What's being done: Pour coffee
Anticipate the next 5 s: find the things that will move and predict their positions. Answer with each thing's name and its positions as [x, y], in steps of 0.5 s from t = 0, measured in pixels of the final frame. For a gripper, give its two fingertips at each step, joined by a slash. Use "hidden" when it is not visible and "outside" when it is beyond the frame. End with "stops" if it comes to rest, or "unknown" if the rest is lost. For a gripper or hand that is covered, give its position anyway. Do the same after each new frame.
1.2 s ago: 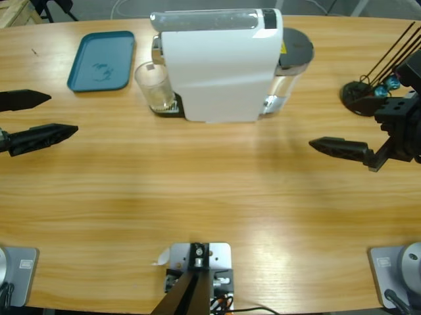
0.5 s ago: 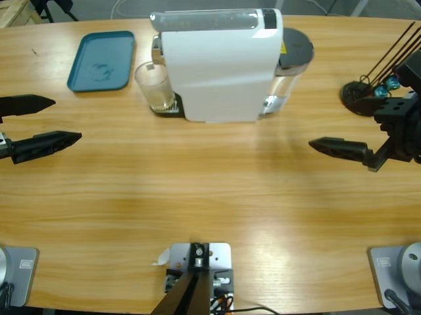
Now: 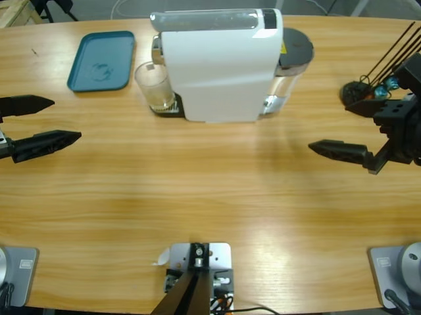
clear glass cup: [155, 86] [155, 86] [155, 86] [155, 86] [155, 86] [155, 86] [155, 86] [155, 85] [154, 83] [154, 83] [143, 79]
robot's left gripper: [29, 97]/[52, 132] [29, 98]/[53, 132] [30, 99]/[53, 133] [32, 92]/[52, 135] [70, 68]/[85, 104] [105, 59]/[119, 90] [124, 63]/[135, 93] [139, 61]/[151, 88] [137, 58]/[152, 83] [143, 64]/[151, 77] [147, 71]/[147, 71]
robot's right gripper: [329, 146]/[362, 111] [328, 148]/[361, 113] [329, 149]/[362, 115] [329, 149]/[362, 115] [327, 150]/[360, 116] [325, 152]/[358, 118] [322, 154]/[353, 121] stops

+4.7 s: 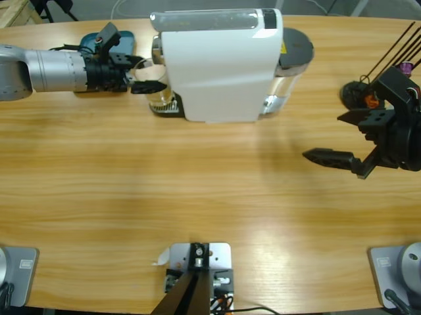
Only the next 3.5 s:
clear glass cup: [154, 83] [136, 77] [78, 34] [88, 44] [94, 49] stops
robot's left gripper: [148, 71]/[148, 71] [130, 67]/[130, 67] [66, 23]/[66, 23] [82, 34]/[82, 34] [72, 38]/[100, 40] [67, 43]/[96, 46] [44, 18]/[79, 25] [69, 120]/[79, 158]

